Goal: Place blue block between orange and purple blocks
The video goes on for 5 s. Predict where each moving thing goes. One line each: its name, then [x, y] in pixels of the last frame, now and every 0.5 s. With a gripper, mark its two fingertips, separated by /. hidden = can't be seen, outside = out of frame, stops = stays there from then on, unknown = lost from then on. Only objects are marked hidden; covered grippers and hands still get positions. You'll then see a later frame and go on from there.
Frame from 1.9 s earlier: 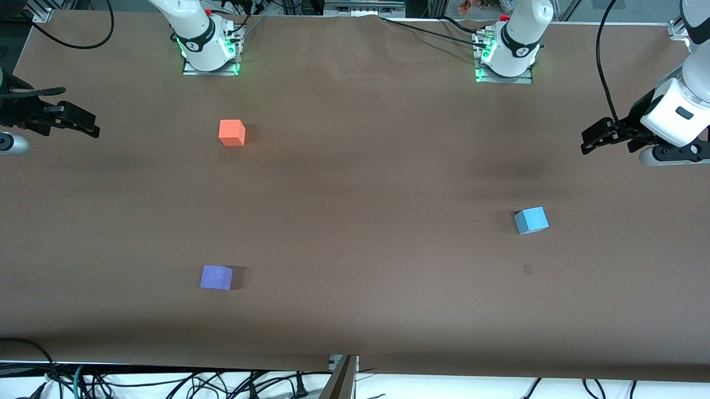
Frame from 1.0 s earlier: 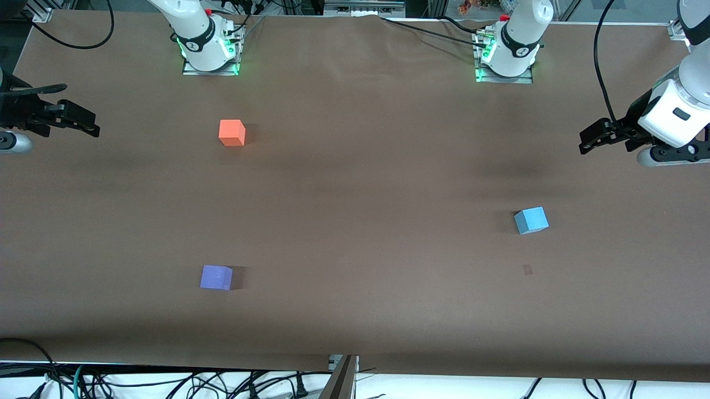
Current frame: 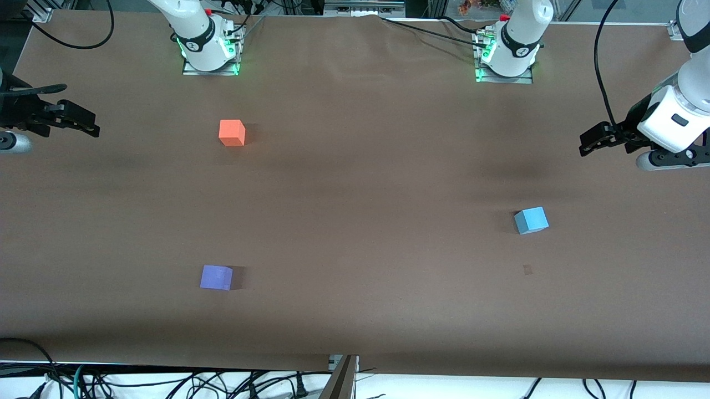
light blue block: [531, 221] [531, 221] [531, 221] [531, 221] [531, 221] [531, 221] [518, 223] [443, 214] [371, 204] hidden hidden
robot's left gripper: [583, 152]/[625, 148] [582, 152]/[624, 149] [562, 184]/[598, 180] [531, 213]/[561, 208] [524, 220]/[551, 213] [521, 222]/[545, 216] [515, 222]/[532, 219] [440, 212]/[459, 212] [352, 196]/[371, 195] [326, 199]/[352, 198] [346, 211]/[378, 208]
robot's right gripper: [51, 133]/[96, 133] [51, 133]/[96, 133] [50, 133]/[96, 133] [50, 134]/[95, 134] [49, 134]/[95, 134] [49, 134]/[95, 134] [49, 135]/[95, 136] [49, 135]/[94, 136] [49, 137]/[94, 137] [64, 152]/[106, 152] [89, 168]/[130, 167]

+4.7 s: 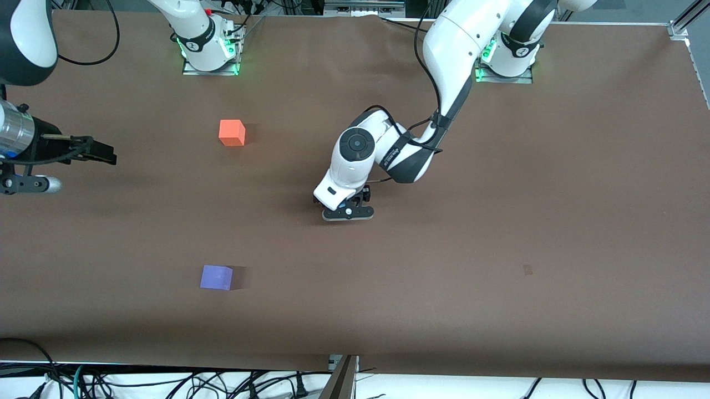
light blue block: hidden hidden hidden [338, 203] [338, 203] [338, 203] [338, 203] [338, 203] [337, 204] [309, 206] [259, 207]
robot's left gripper: [325, 203]/[354, 202] [371, 213]/[404, 209] [464, 175]/[504, 168] [554, 143]/[597, 136] [588, 135]/[630, 129] [606, 143]/[649, 141] [607, 142]/[651, 140] [625, 139]/[670, 135] [619, 140]/[664, 135] stops
robot's right gripper: [71, 159]/[113, 160] [118, 173]/[159, 173] [219, 181]/[256, 184] [286, 185]/[319, 190] [316, 187]/[346, 192] [321, 192]/[350, 196] [322, 194]/[351, 199] [322, 195]/[350, 199] [328, 197]/[346, 200] [308, 209]/[326, 213] [243, 209]/[262, 212]

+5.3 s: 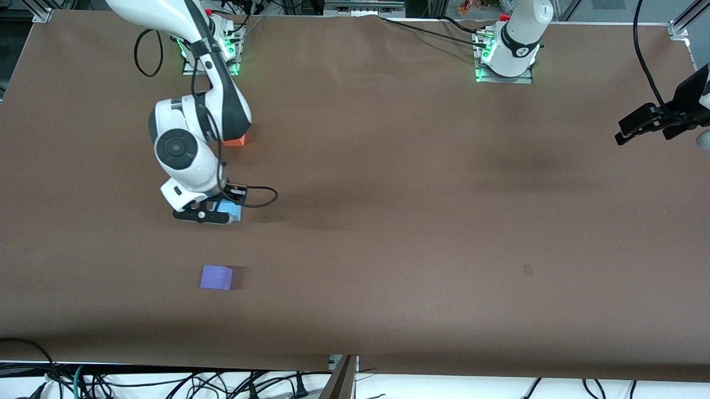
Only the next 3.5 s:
robot's right gripper: [217, 200]/[236, 202] [211, 193]/[229, 194] [212, 191]/[229, 193] [210, 194]/[230, 196] [196, 200]/[228, 201] [146, 183]/[184, 184] [95, 153]/[139, 152] [58, 127]/[106, 129]

